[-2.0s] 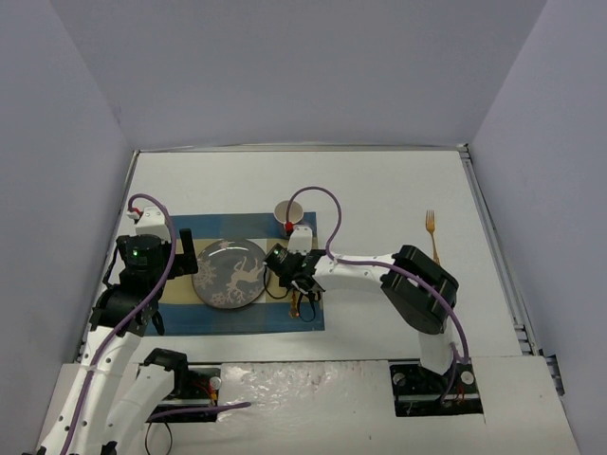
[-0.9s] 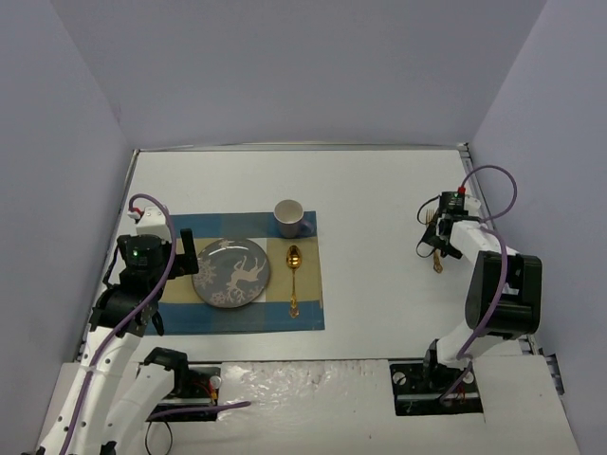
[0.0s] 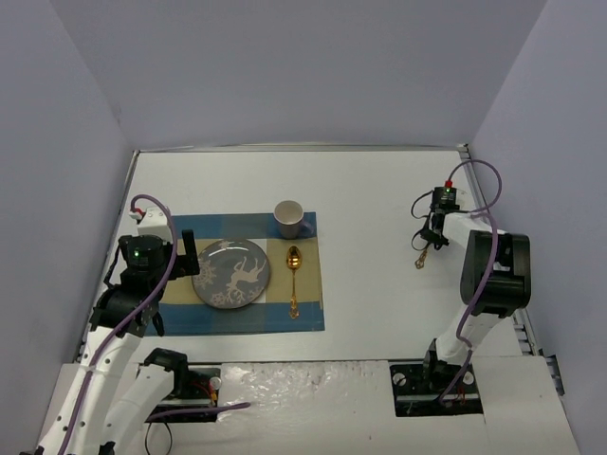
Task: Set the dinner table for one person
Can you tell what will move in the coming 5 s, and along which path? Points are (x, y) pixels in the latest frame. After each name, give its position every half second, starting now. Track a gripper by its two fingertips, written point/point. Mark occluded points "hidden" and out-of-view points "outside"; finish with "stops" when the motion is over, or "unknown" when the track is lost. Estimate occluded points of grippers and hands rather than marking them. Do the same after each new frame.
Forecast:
gold fork: (430, 237) (380, 240) (325, 253) (305, 256) (301, 254) (300, 254) (299, 255) (297, 254) (272, 251) (212, 252) (179, 264)
robot's left gripper: (151, 257)/(189, 253) (174, 250)/(209, 245) (241, 217)/(272, 216) (279, 219)/(298, 219) (290, 218)/(299, 218) (293, 217)/(298, 217) (293, 216)/(296, 217) (295, 220)/(295, 220) (261, 213)/(261, 213) (199, 217)/(199, 217) (176, 230)/(176, 230)
robot's right gripper: (428, 240)/(428, 240) (374, 237)/(374, 237) (313, 251)/(313, 251) (302, 250)/(302, 250) (299, 250)/(299, 250) (297, 251)/(297, 251) (296, 250)/(296, 250) (295, 254)/(299, 253) (288, 252)/(312, 248) (315, 240)/(339, 236) (322, 250)/(345, 243)

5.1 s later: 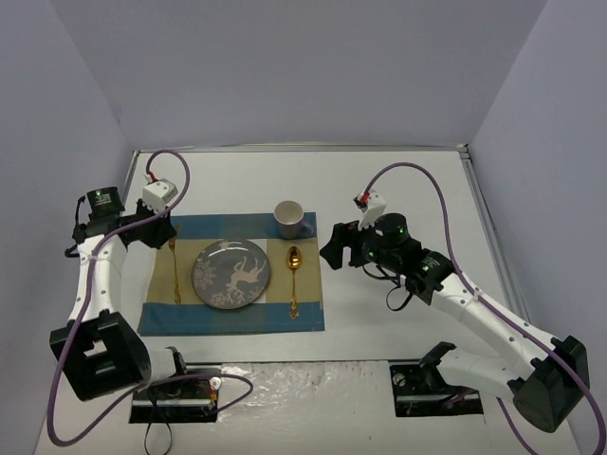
gold fork: (175, 265) (172, 272) (172, 272) (171, 271) (170, 273) (167, 277) stops
robot's left gripper: (175, 232)/(175, 232) (179, 243)/(179, 243) (180, 243)/(180, 243) (175, 240)/(175, 240) (178, 245)/(178, 245) (175, 251)/(175, 251) (168, 250)/(170, 251) (146, 232)/(155, 234) (127, 237)/(157, 234) (136, 261)/(170, 255) (131, 247)/(166, 239)
robot's right gripper: (322, 252)/(345, 244) (325, 256)/(349, 247) (338, 251)/(367, 243) (340, 251)/(369, 244) (340, 251)/(369, 244) (341, 251)/(370, 245) (341, 253)/(370, 246) (341, 253)/(370, 246) (344, 249)/(373, 243) (349, 248)/(379, 242) (355, 244)/(386, 240)

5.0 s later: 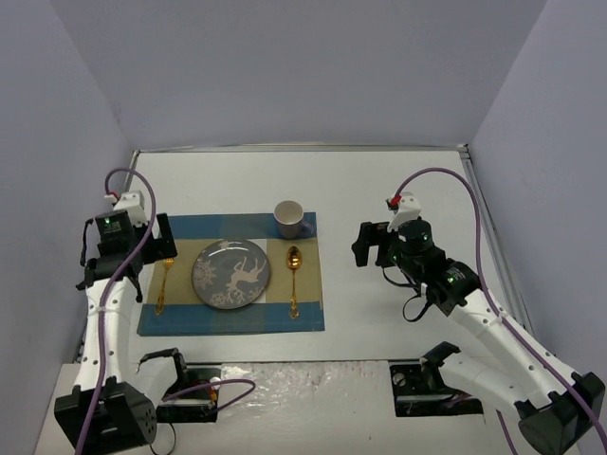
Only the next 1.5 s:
robot's left gripper: (134, 252)/(169, 245) (77, 230)/(126, 217) (62, 266)/(113, 249) (58, 288)/(108, 268)
robot's right gripper: (354, 246)/(385, 241) (404, 211)/(444, 212) (470, 220)/(517, 230) (474, 226)/(521, 237)

